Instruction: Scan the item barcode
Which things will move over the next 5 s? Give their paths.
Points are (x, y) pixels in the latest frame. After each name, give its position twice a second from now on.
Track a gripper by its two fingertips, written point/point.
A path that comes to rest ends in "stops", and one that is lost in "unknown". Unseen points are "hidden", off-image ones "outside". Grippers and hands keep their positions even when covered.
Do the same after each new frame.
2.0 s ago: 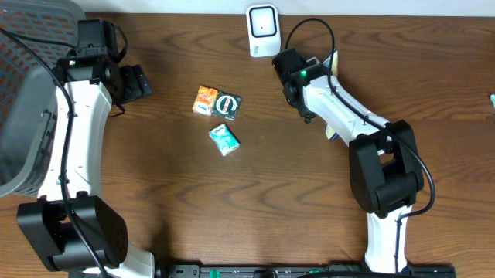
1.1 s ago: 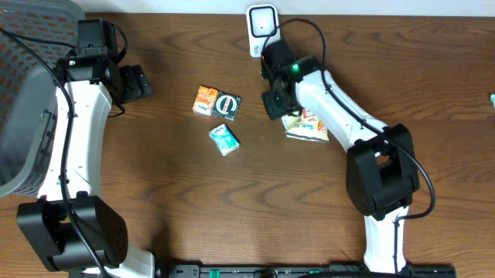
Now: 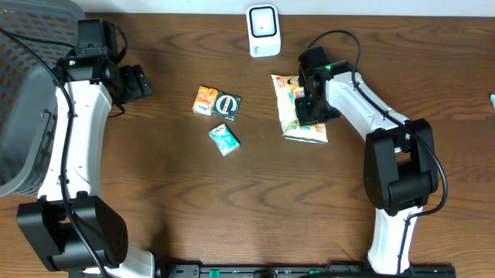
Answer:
yellow snack bag: (299, 109) (299, 115) (299, 115) (299, 115) (299, 115) (301, 115) (306, 115) (307, 115) (310, 115) (312, 121) (312, 123)
robot's right gripper: (309, 121)/(309, 121) (303, 122)/(315, 120) (289, 147)/(305, 143) (278, 139)/(312, 133) (292, 99)/(306, 97) (294, 113)/(307, 113) (283, 114)/(314, 112) (309, 82)/(309, 82) (289, 95)/(311, 95) (287, 100)/(320, 100) (295, 112)/(331, 111)

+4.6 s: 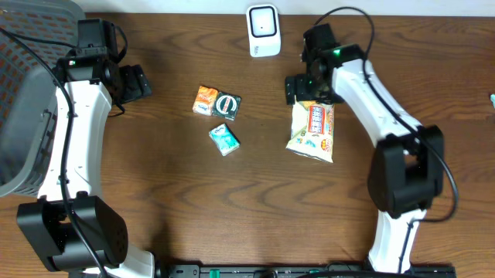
robot's right gripper: (289, 98)/(323, 98) (296, 118)/(332, 117) (297, 141)/(326, 140) (288, 138)/(320, 135) (300, 127)/(313, 126) (297, 146)/(319, 144) (286, 142)/(317, 138) (301, 109)/(333, 106) (286, 107)/(321, 102) (303, 102)/(333, 102) (298, 122)/(327, 122)

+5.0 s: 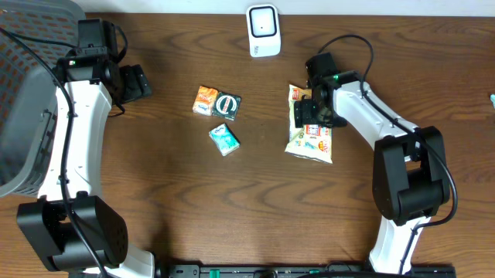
yellow snack bag: (309, 124) (308, 122) (304, 108) (288, 49) (269, 4) (288, 7) (307, 11) (362, 36) (442, 74) (476, 91) (481, 93)
robot's right gripper: (298, 122)/(327, 122) (309, 125)/(315, 125) (309, 115)/(309, 115) (289, 44)/(289, 44) outside (271, 3)/(271, 3) (290, 3)/(290, 3) (406, 30)/(406, 30) (466, 75)/(481, 77) (437, 65)/(463, 72) (354, 50)/(371, 59)

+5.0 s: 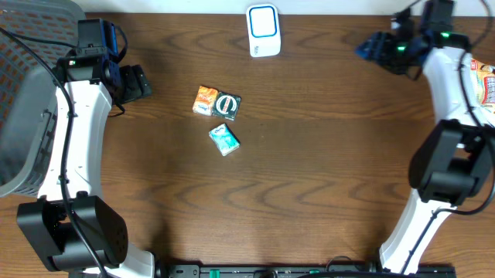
robot's right gripper: (354, 50)/(371, 59) (276, 60)/(307, 63) (234, 82)/(259, 78) (220, 108)/(237, 103) (208, 126)/(220, 120) (214, 131)/(224, 126) (216, 131)/(224, 126) (211, 140)/(217, 136) (218, 148)/(225, 143) (243, 139)/(252, 132) (248, 137)/(258, 130)

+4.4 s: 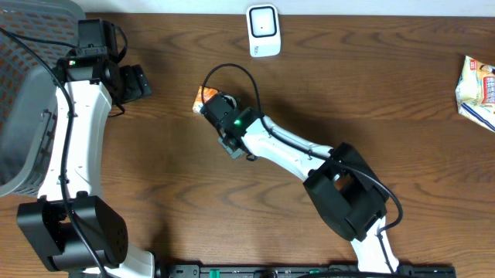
robot's right gripper: (240, 139)/(245, 135) (247, 138)/(257, 130) (270, 132)/(280, 125) (269, 121)/(287, 111) (266, 121)/(289, 109) (268, 122)/(287, 111) (270, 123)/(288, 113) (271, 124)/(286, 115) (277, 132)/(290, 123) (290, 123)/(290, 123) (282, 121)/(282, 121)

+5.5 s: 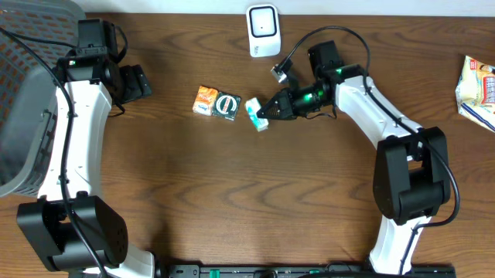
teal tissue pack: (257, 114) (274, 131) (281, 138) (281, 138) (281, 138) (281, 138) (281, 138) (281, 138) (281, 138) (281, 136) (279, 122)
robot's right gripper: (259, 115)/(259, 115) (275, 139)/(275, 139) (310, 129)/(318, 132) (285, 131)/(300, 132) (277, 135)/(294, 134) (274, 138)/(289, 137) (276, 138)/(289, 137) (278, 141)/(288, 140) (282, 140)/(283, 140) (282, 137)/(282, 137) (279, 124)/(279, 124)

